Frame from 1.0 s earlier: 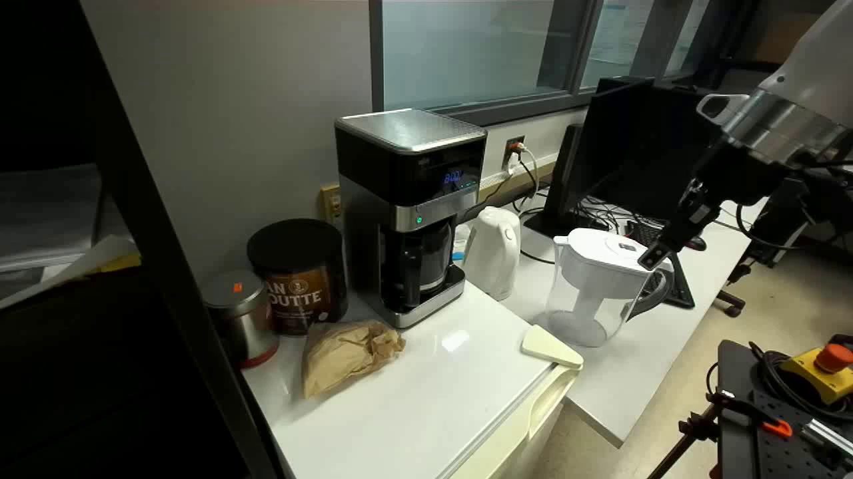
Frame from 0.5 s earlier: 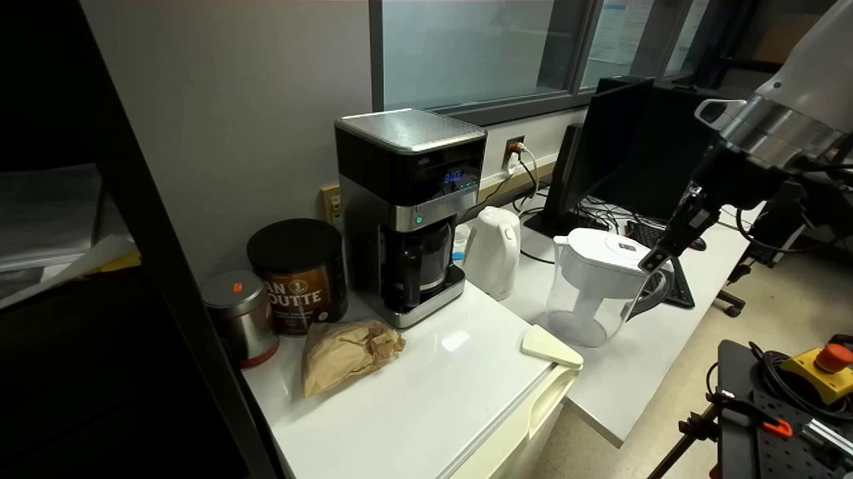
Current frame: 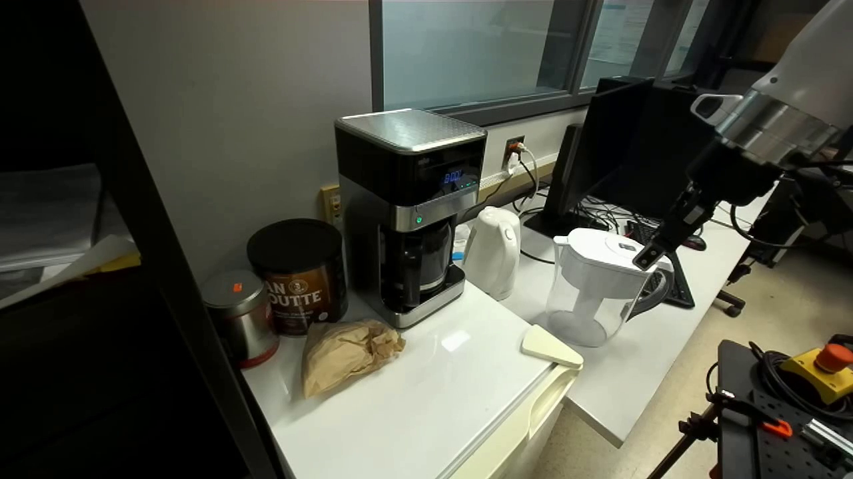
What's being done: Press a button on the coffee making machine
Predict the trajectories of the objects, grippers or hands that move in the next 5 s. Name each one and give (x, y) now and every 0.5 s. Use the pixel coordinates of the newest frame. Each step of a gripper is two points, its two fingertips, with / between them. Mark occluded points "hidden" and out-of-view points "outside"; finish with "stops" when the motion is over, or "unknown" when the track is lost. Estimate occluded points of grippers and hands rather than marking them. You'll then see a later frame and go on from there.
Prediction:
gripper: (651, 245)/(636, 265) (620, 241)/(609, 270) (583, 232)/(577, 259) (556, 218)/(554, 224) (536, 210)/(536, 211) (513, 211)/(513, 211) (494, 211)/(494, 211) (477, 207)/(477, 207) (468, 200)/(468, 201) stops

